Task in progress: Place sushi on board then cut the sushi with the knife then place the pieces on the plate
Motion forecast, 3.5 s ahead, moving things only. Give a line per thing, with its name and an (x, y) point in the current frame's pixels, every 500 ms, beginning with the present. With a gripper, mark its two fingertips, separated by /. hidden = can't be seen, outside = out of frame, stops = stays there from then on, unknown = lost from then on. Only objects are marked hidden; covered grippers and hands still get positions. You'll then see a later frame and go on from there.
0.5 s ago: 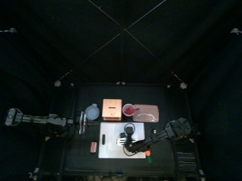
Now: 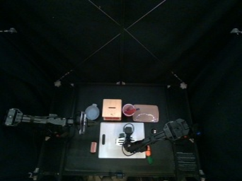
right gripper: (120, 141)/(128, 139) (122, 135)/(129, 131) (123, 129)/(130, 124) (125, 122)/(131, 116) (127, 115)/(131, 108) (127, 112)/(130, 105) (127, 112)/(131, 107) (127, 113)/(131, 108)

